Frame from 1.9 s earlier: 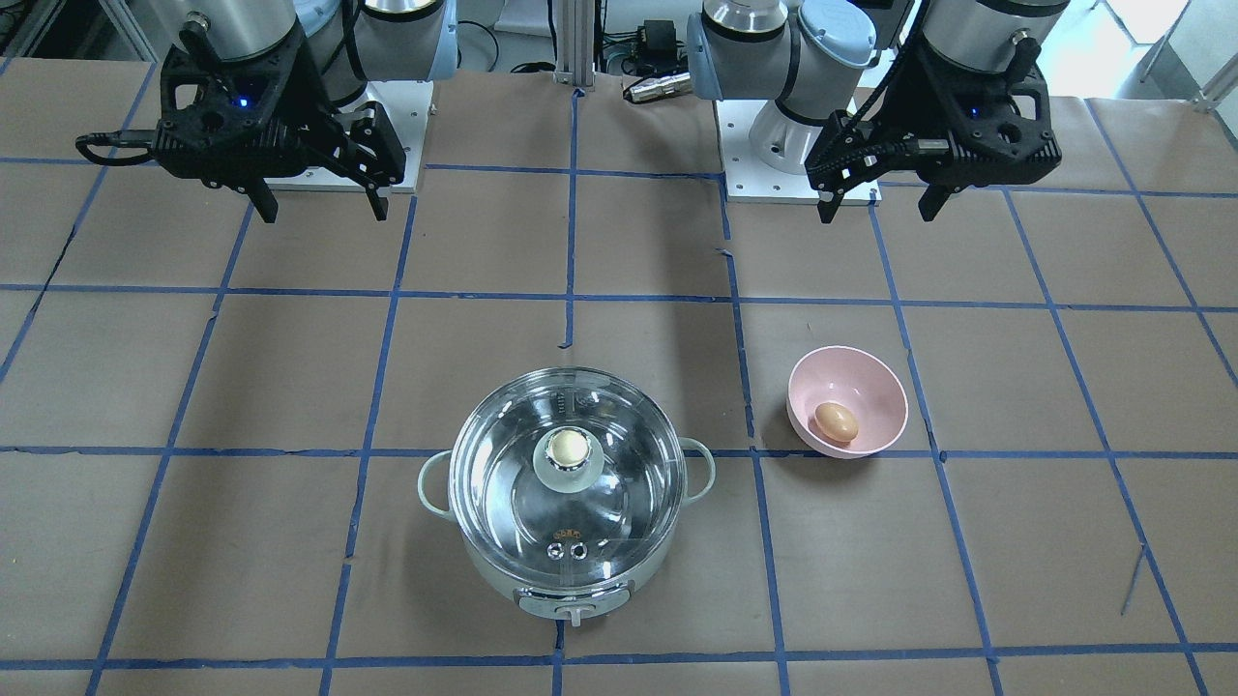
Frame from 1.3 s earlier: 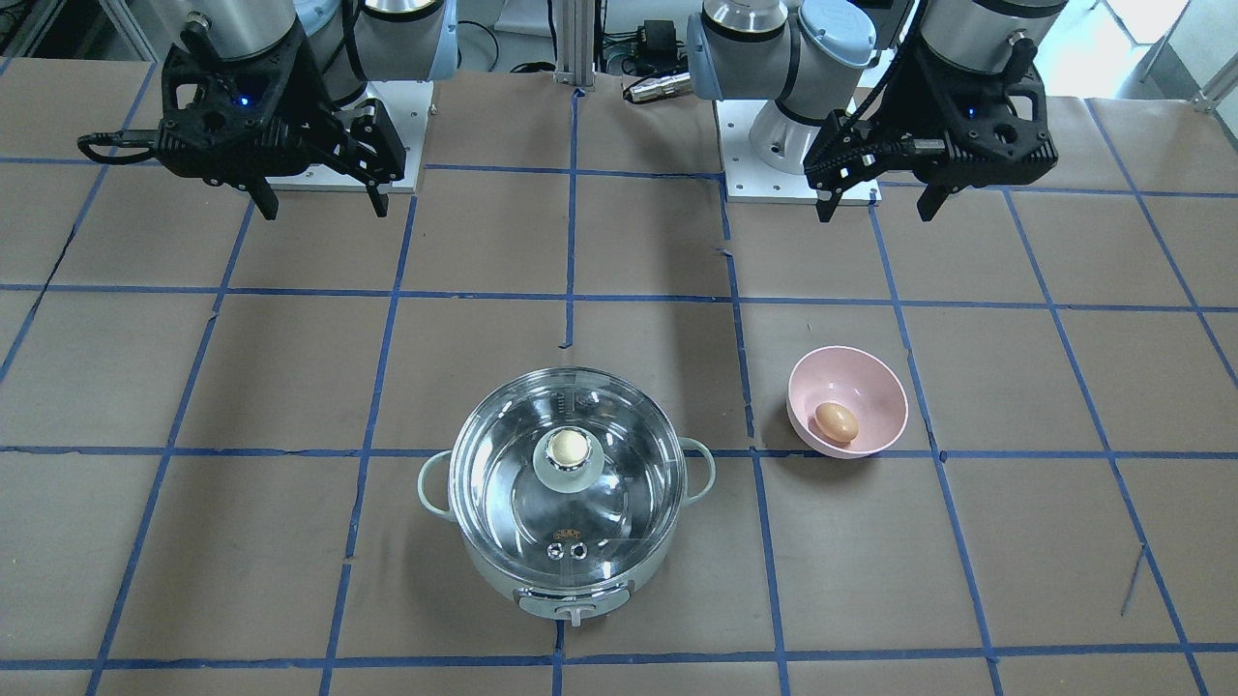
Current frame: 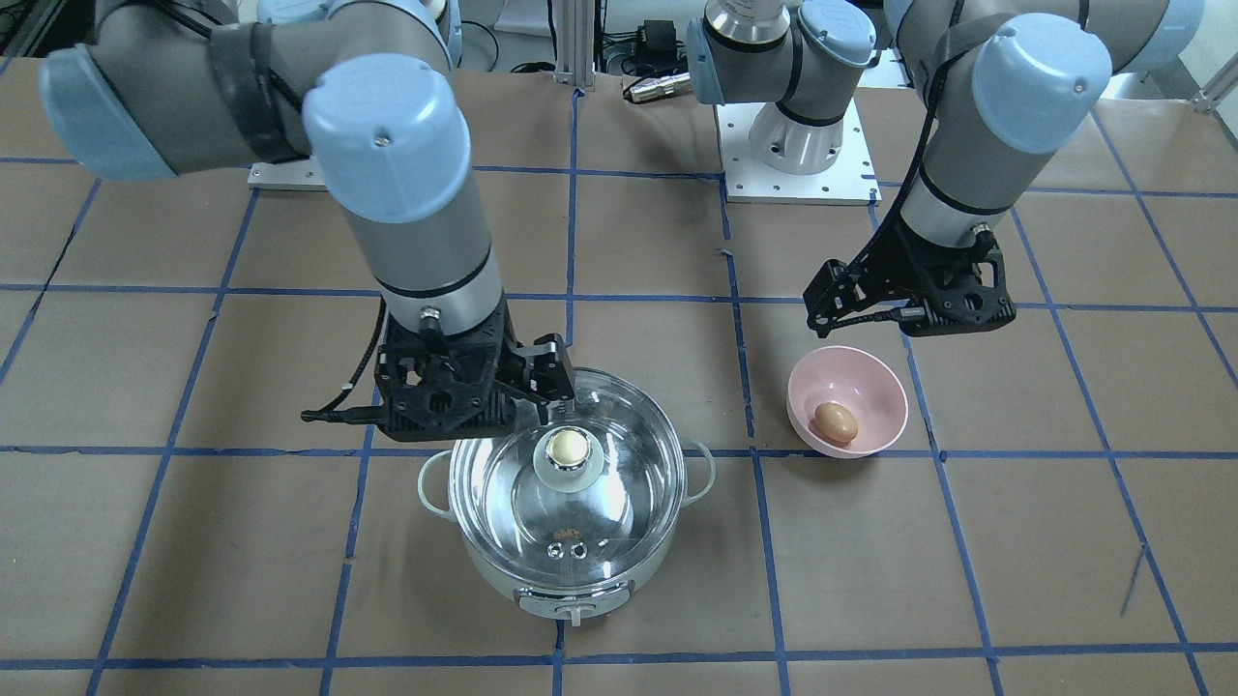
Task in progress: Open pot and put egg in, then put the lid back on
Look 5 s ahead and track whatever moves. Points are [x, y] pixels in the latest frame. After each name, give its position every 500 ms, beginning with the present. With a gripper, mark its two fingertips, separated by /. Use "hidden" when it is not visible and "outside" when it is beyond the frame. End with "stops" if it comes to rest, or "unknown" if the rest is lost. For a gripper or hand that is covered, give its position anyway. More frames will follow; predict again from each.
glass pot lid: [567, 466] [567, 466] [567, 466] [559, 460] [504, 416] [449, 373] [385, 322] [297, 253] [292, 232] [295, 225] [295, 222]
robot's left gripper: [899, 324]/[821, 330] [881, 345]/[814, 368] [880, 369]/[820, 400] [879, 378]/[826, 412] [872, 387]/[822, 420] [872, 389]/[824, 425] [868, 391]/[825, 431] [861, 389]/[821, 430] stops
robot's right gripper: [536, 420]/[439, 425] [597, 448]/[508, 448] [602, 464]/[521, 463] [600, 465]/[529, 465] [587, 466]/[539, 467] [562, 426]/[510, 428] [383, 285]/[323, 284] [305, 225]/[246, 223] [310, 212]/[252, 212] [317, 197]/[260, 197] [315, 195]/[258, 195]

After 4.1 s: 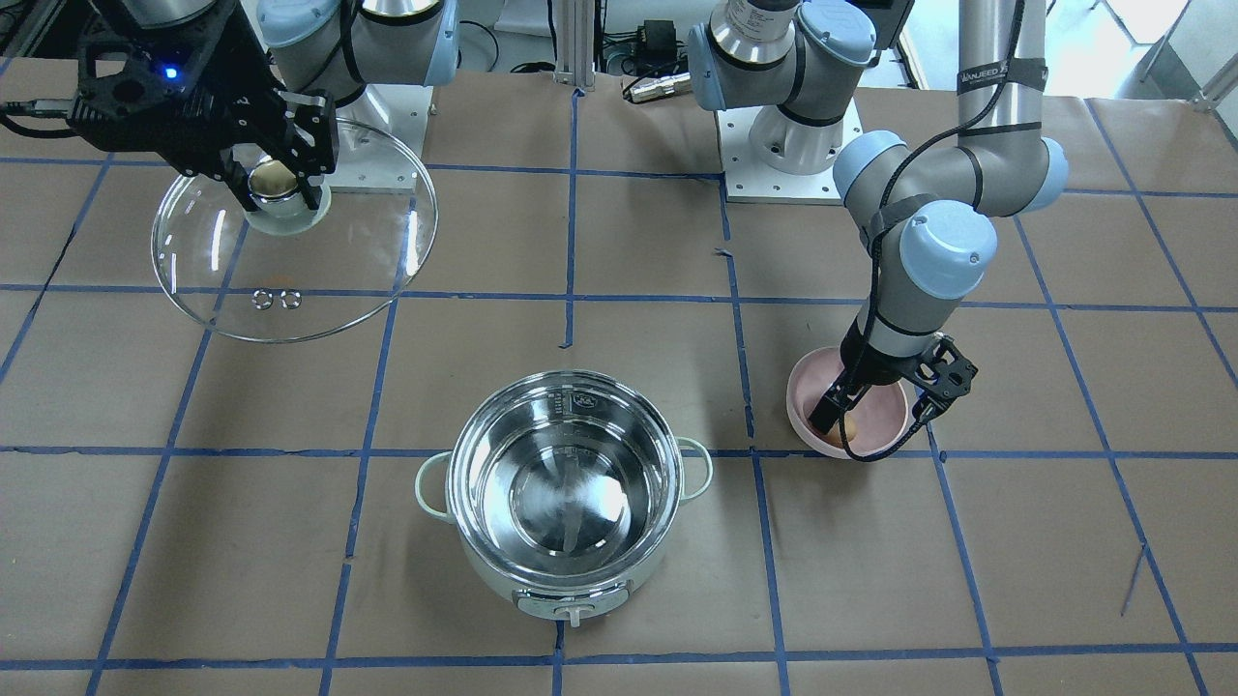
robot's left gripper: [858, 387]/[821, 428] [854, 385]/[818, 427] [852, 385]/[818, 427] [854, 389]/[820, 432] [858, 401]/[823, 443] [856, 404]/[823, 444] [850, 408]/[824, 440] stops

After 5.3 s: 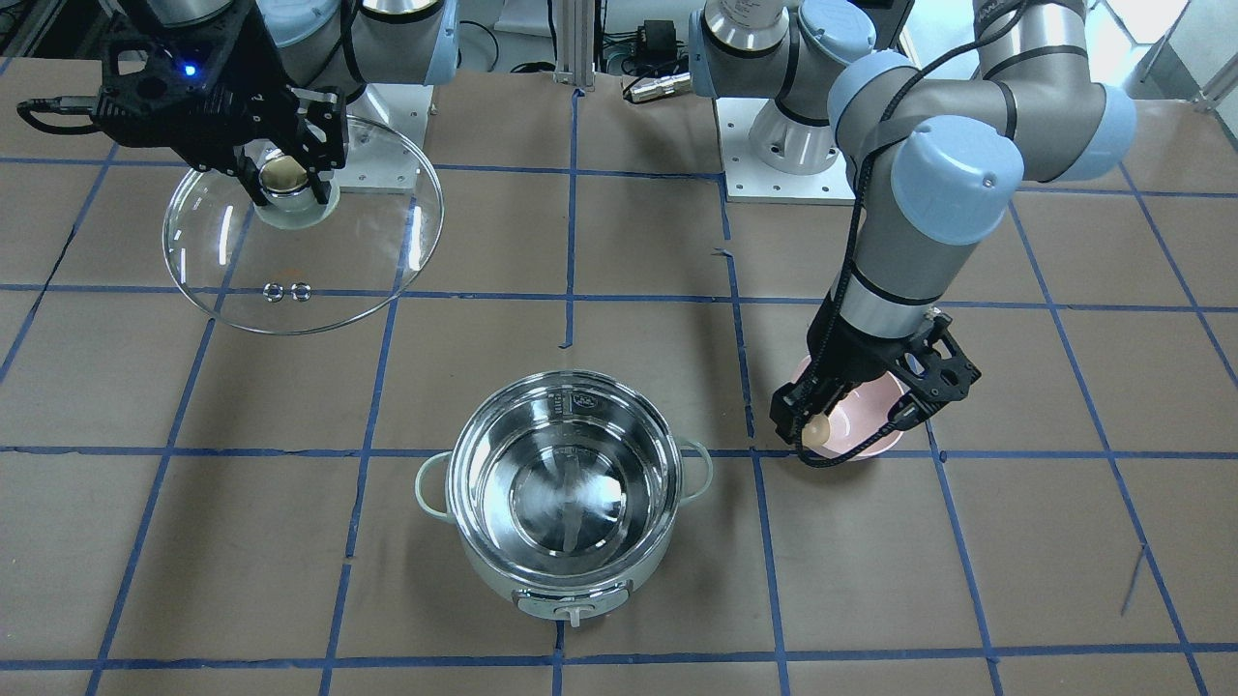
glass pot lid: [304, 224] [304, 224] [304, 224] [313, 242] [335, 282] [357, 323] [375, 367] [420, 408] [501, 443] [543, 468] [572, 484]
brown egg: [816, 429] [708, 452] [636, 487] [605, 518] [591, 533] [577, 547] [565, 554] [558, 557] stops
robot's left gripper: [816, 417]/[788, 438] [728, 432]/[691, 447] [649, 475]/[608, 484] [624, 513]/[583, 520] [603, 527]/[563, 532] [601, 533]/[558, 537] [621, 512]/[545, 518] [700, 455]/[622, 469] [839, 332]/[755, 348] [930, 229]/[835, 229] [924, 219]/[829, 213]
robot's right gripper: [323, 200]/[266, 201] [323, 200]/[266, 201] [322, 200]/[266, 201] [322, 201]/[266, 201] [320, 205]/[263, 206] [376, 287]/[318, 292] [394, 352]/[337, 357] [435, 388]/[380, 392] [524, 425]/[472, 429] [592, 470]/[542, 471] [602, 473]/[552, 476]

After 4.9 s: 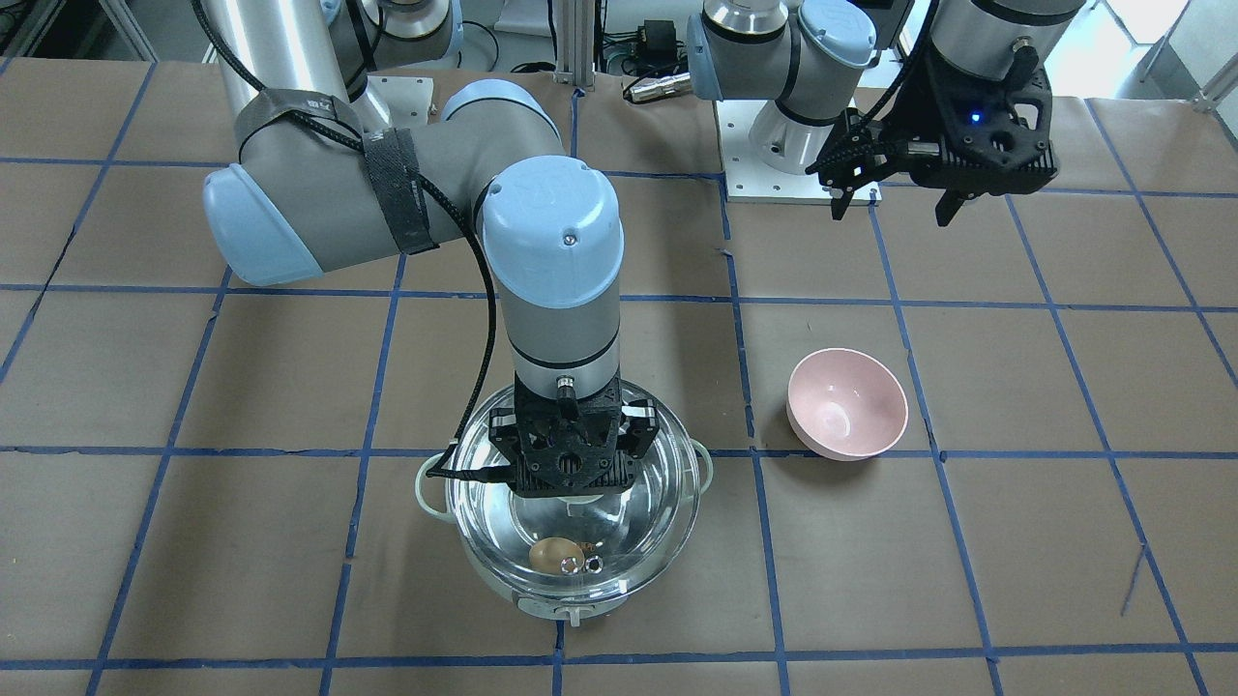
robot's right gripper: [603, 474]/[553, 477] [598, 470]/[550, 473] [594, 469]/[546, 473] [590, 469]/[542, 473] [587, 464]/[540, 468] [589, 461]/[542, 465] [590, 462]/[543, 466] [589, 462]/[541, 465] [598, 440]/[507, 445] [490, 301]/[384, 298] [389, 226]/[286, 217]

